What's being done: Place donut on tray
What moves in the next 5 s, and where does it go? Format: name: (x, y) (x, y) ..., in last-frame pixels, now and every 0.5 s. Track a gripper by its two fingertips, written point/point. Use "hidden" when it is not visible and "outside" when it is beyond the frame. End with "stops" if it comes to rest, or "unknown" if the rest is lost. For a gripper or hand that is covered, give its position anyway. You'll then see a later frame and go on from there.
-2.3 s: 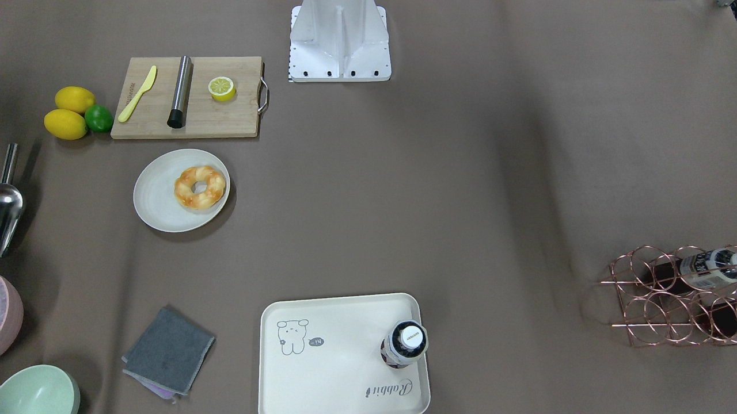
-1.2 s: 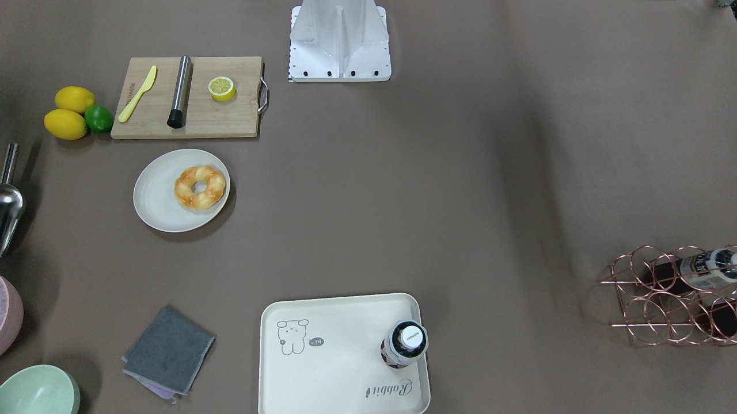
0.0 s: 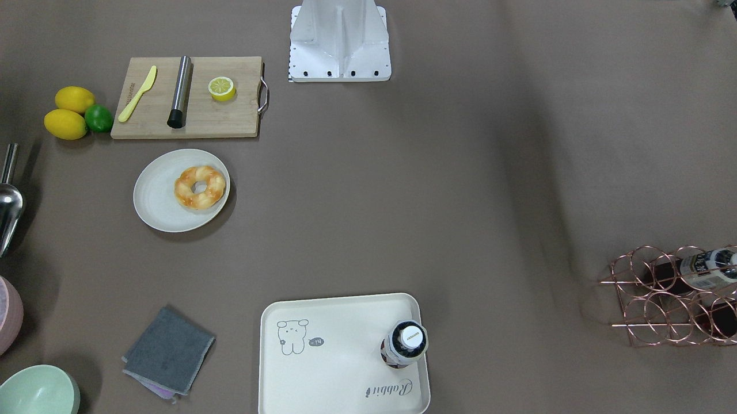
white round plate: (182, 190) (182, 190) (182, 190) (182, 190) (182, 190) (182, 190) (182, 190) (182, 190) (185, 189) (192, 187) (198, 185)
golden donut: (199, 187) (199, 187) (199, 187) (199, 187) (199, 187) (199, 187) (199, 187) (199, 187) (202, 189) (208, 190) (213, 192)

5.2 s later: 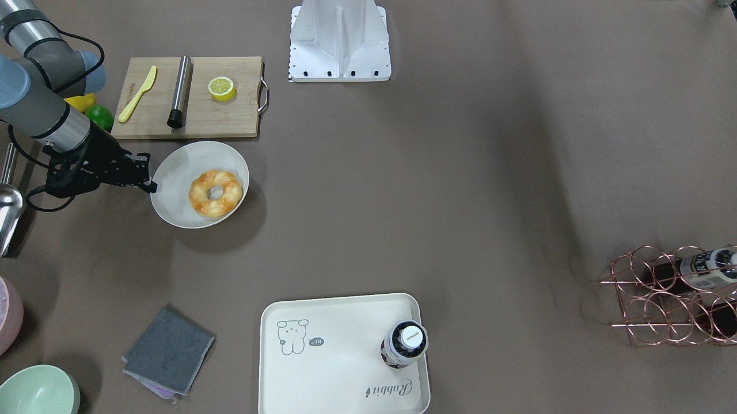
white round plate: (200, 184) (244, 242) (276, 289) (302, 331) (318, 351) stops
golden donut: (215, 193) (259, 252) (291, 299) (315, 342) (330, 362) stops
black robot gripper: (155, 186)/(155, 190) (194, 238)/(193, 242) (229, 278)/(228, 283) (262, 312)/(260, 318) (282, 327)/(279, 334) (286, 326)/(281, 340) (264, 308)/(256, 329) (205, 261)/(200, 282) (147, 214)/(144, 235) (116, 189)/(114, 210) outside

